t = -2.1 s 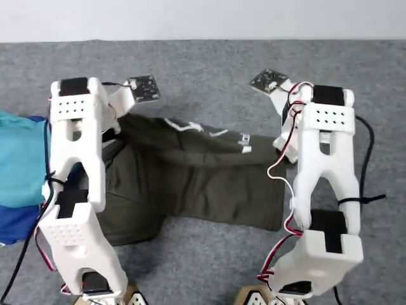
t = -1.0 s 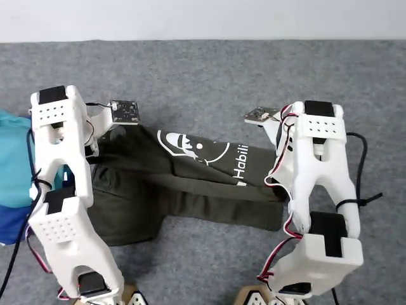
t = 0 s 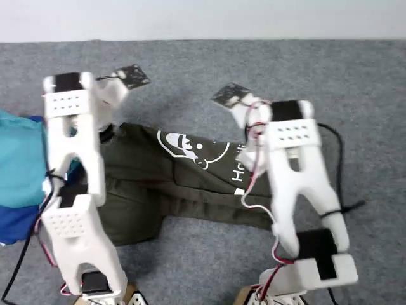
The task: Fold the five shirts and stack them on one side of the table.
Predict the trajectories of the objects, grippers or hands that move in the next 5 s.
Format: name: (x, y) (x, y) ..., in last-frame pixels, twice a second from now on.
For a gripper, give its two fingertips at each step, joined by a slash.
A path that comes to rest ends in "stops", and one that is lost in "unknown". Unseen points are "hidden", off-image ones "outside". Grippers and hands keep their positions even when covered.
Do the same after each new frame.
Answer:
left gripper: (110, 137)/(96, 145) (110, 146)/(96, 148) (60, 131)/(48, 128) (29, 125)/(17, 123) (23, 128)/(12, 126) (17, 131)/(7, 129) outside outside outside outside outside
right gripper: (254, 170)/(268, 173) (211, 181)/(225, 179) (192, 186)/(204, 181) (178, 192)/(189, 185) (171, 189)/(180, 182) (163, 187)/(172, 180) (159, 189)/(167, 182) (158, 193)/(165, 187) (156, 197)/(162, 191) (141, 204)/(149, 194) (117, 238)/(123, 226)

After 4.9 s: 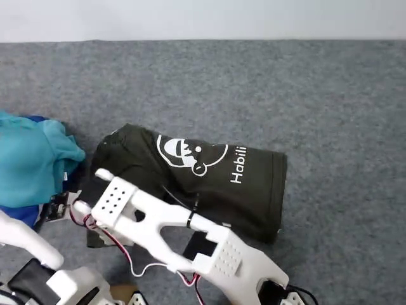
right gripper: (119, 236)/(124, 224) (113, 247)/(118, 238) (110, 240)/(113, 236) (123, 205)/(125, 201) (140, 175)/(144, 170) (143, 168)/(149, 160) (135, 175)/(143, 165) (126, 189)/(133, 180) (118, 183)/(125, 174) (138, 160)/(148, 152) (173, 152)/(187, 146)

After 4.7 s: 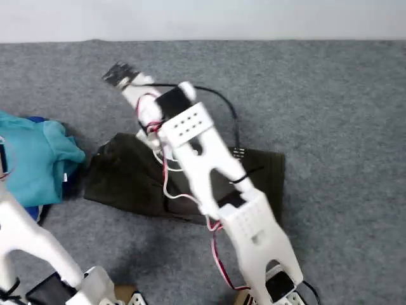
dark olive printed T-shirt: (188, 182) (188, 182) (188, 182) (188, 182) (188, 182) (188, 182) (226, 182) (240, 180) (218, 177) (198, 173) (197, 173)
left gripper: (6, 160)/(1, 160) (12, 164)/(6, 164) (18, 167)/(11, 167) (23, 170)/(15, 170) (23, 170)/(15, 170) (23, 170)/(15, 170) (23, 170)/(15, 170) (23, 170)/(15, 170) (23, 170)/(15, 170) (23, 170)/(15, 170) (34, 166)/(26, 166)
right gripper: (153, 142)/(164, 135) (187, 159)/(202, 153) (221, 175)/(241, 171) (249, 188)/(271, 185) (252, 189)/(266, 187) (255, 190)/(262, 189) (303, 182)/(307, 183) (304, 173)/(309, 175) (242, 163)/(246, 163) (182, 154)/(187, 152) (167, 158)/(172, 156)

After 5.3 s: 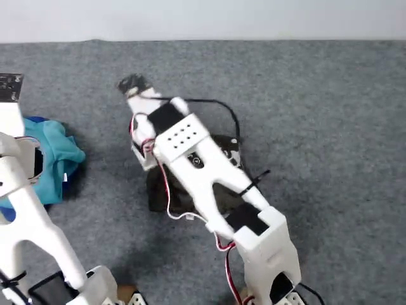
right gripper: (159, 161)/(163, 158) (200, 151)/(204, 149) (169, 189)/(174, 186) (169, 173)/(179, 168) (167, 168)/(179, 161) (187, 196)/(199, 188) (193, 197)/(204, 189) (191, 189)/(201, 181) (195, 200)/(205, 193) (171, 210)/(179, 202) (157, 217)/(162, 209)

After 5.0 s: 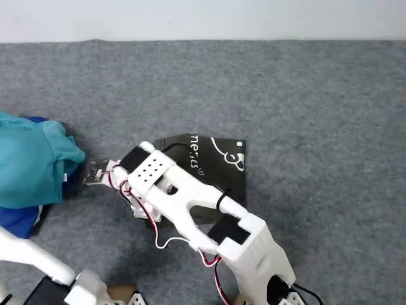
right gripper: (157, 217)/(162, 209) (156, 214)/(162, 206) (157, 206)/(164, 197) (158, 196)/(165, 187) (159, 186)/(167, 177) (159, 177)/(167, 169) (158, 170)/(166, 162) (156, 164)/(164, 156) (152, 159)/(159, 151) (172, 159)/(183, 151) (192, 154)/(204, 149)

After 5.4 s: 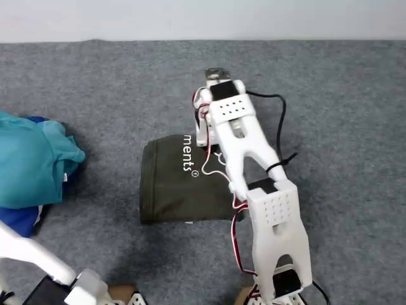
dark olive printed T-shirt: (192, 179) (193, 179) (201, 173) (215, 157) (226, 144) (226, 144) (226, 144) (226, 143) (226, 142) (230, 139) (239, 136)
right gripper: (207, 150)/(221, 147) (214, 151)/(219, 149) (227, 145)/(232, 144) (239, 123)/(243, 122) (248, 104)/(253, 103) (242, 99)/(254, 99) (229, 108)/(246, 112) (222, 120)/(236, 124) (221, 125)/(231, 129) (230, 127)/(235, 130) (244, 126)/(248, 129)

